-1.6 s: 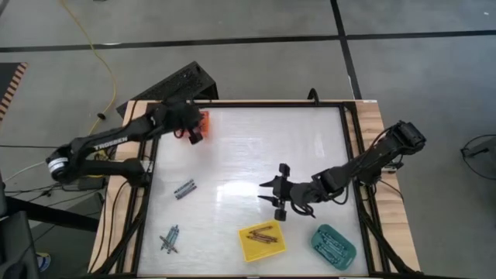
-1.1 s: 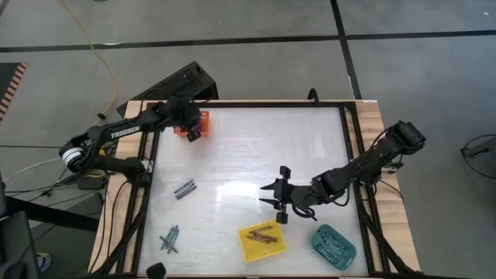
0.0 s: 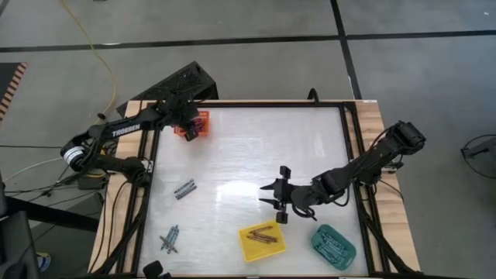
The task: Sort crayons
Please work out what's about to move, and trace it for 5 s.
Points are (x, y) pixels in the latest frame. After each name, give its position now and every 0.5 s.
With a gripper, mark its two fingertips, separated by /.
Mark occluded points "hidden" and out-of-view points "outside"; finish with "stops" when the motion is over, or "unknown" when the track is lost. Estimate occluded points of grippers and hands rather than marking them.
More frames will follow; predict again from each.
blue crayon: (184, 186) (184, 186) (184, 186) (184, 186) (184, 186) (184, 186) (184, 186) hidden hidden (201, 167) (211, 168)
left gripper: (187, 120)/(193, 127) (181, 142)/(187, 150) (176, 164)/(182, 173) (173, 182)/(179, 191) (179, 182)/(185, 191) (182, 183)/(186, 190) (183, 184)/(185, 188) (184, 184)/(187, 188) (190, 176)/(192, 179) (196, 168)/(198, 171) (217, 167)/(217, 170)
right gripper: (260, 188)/(258, 199) (260, 188)/(258, 199) (260, 188)/(258, 199) (260, 188)/(258, 199) (260, 188)/(258, 199) (260, 188)/(258, 199) (260, 188)/(258, 199) (260, 188)/(258, 199) (259, 186)/(257, 197) (258, 184)/(257, 195) (252, 178)/(251, 189)

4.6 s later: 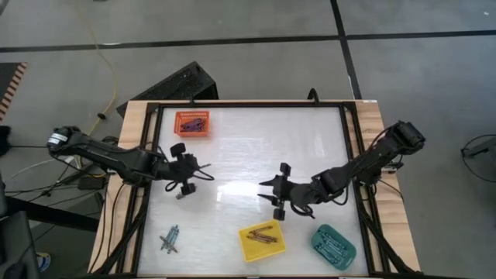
blue crayon: (201, 167) (214, 170) (226, 191) (234, 205) (234, 203) (237, 189) (244, 183) (245, 183) (247, 184) (251, 187) (260, 196)
left gripper: (198, 167)/(199, 170) (220, 169)/(220, 172) (226, 190)/(225, 193) (230, 203)/(229, 207) (232, 201)/(231, 205) (235, 188)/(235, 191) (243, 181)/(243, 185) (244, 182)/(244, 185) (246, 182)/(246, 186) (245, 183)/(244, 189) (240, 185)/(239, 195)
right gripper: (258, 184)/(257, 195) (251, 178)/(249, 189) (250, 184)/(248, 194) (249, 188)/(247, 198) (250, 186)/(249, 197) (255, 182)/(253, 193) (253, 183)/(252, 194) (251, 183)/(251, 191) (250, 182)/(250, 188) (252, 185)/(252, 190) (259, 193)/(260, 198)

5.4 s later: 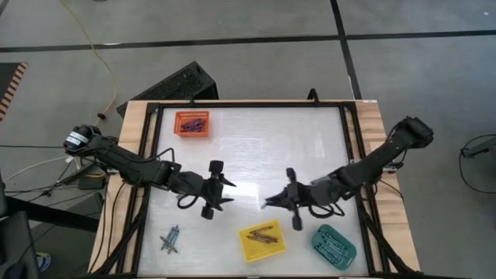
left gripper: (236, 186)/(234, 200) (231, 185)/(229, 199) (223, 187)/(220, 200) (213, 190)/(209, 201) (200, 188)/(198, 198) (188, 186)/(189, 195) (183, 185)/(188, 192) (184, 186)/(188, 191) (185, 186)/(188, 189) (194, 172)/(196, 176) (216, 162)/(216, 166)
right gripper: (265, 199)/(266, 204) (304, 230)/(306, 233) (322, 244)/(325, 246) (326, 246)/(329, 249) (326, 246)/(329, 249) (326, 246)/(329, 249) (326, 246)/(329, 249) (325, 246)/(330, 249) (324, 244)/(331, 250) (323, 244)/(332, 250) (312, 231)/(321, 240)

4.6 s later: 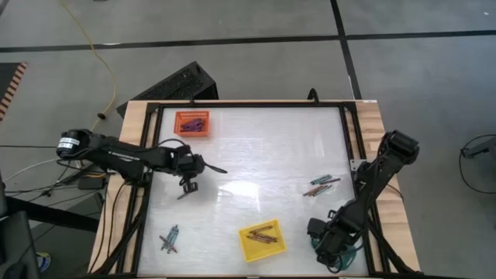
blue crayon: hidden hidden (237, 167) (239, 180) (243, 184) (245, 184) (246, 185) (252, 190) (258, 195) (261, 198) hidden
left gripper: (197, 168)/(198, 172) (221, 160)/(221, 164) (243, 166)/(242, 169) (243, 179)/(241, 183) (245, 182)/(244, 186) (247, 183)/(246, 187) (246, 184)/(245, 188) (246, 186)/(244, 193) (246, 188)/(242, 197) (245, 192)/(240, 203) (240, 201)/(235, 211)
right gripper: (322, 243)/(332, 250) (310, 228)/(318, 237) (267, 185)/(264, 196) (248, 180)/(246, 192) (242, 180)/(241, 192) (239, 181)/(237, 191) (241, 185)/(239, 192) (247, 189)/(246, 195) (254, 193)/(253, 199) (276, 208)/(276, 212) (319, 237)/(322, 241)

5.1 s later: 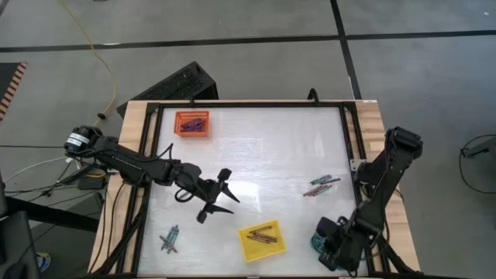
left gripper: (239, 202)/(234, 213) (241, 201)/(236, 211) (242, 199)/(236, 210) (242, 198)/(236, 209) (242, 198)/(236, 209) (241, 196)/(236, 208) (222, 193)/(221, 204) (204, 189)/(206, 199) (185, 186)/(191, 195) stops
right gripper: (328, 243)/(331, 246) (332, 246)/(335, 249) (333, 247)/(336, 250) (332, 247)/(336, 250) (332, 247)/(336, 250) (330, 244)/(337, 252) (316, 233)/(321, 242) (302, 222)/(305, 232) (288, 212)/(288, 222) stops

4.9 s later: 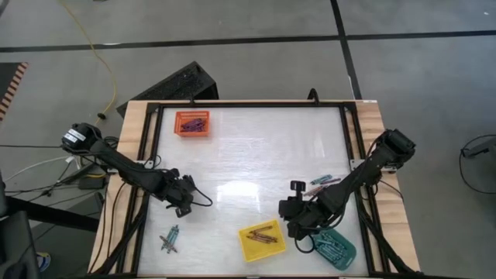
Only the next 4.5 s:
left gripper: (186, 189)/(189, 195) (186, 191)/(188, 194) (187, 171)/(189, 174) (188, 151)/(190, 154) (188, 131)/(191, 134) (189, 127)/(192, 130) (190, 125)/(192, 128) stops
right gripper: (286, 208)/(286, 219) (286, 208)/(286, 219) (286, 208)/(286, 219) (285, 208)/(285, 219) (285, 208)/(285, 219) (283, 206)/(282, 217) (280, 204)/(280, 214) (278, 201)/(278, 211) stops

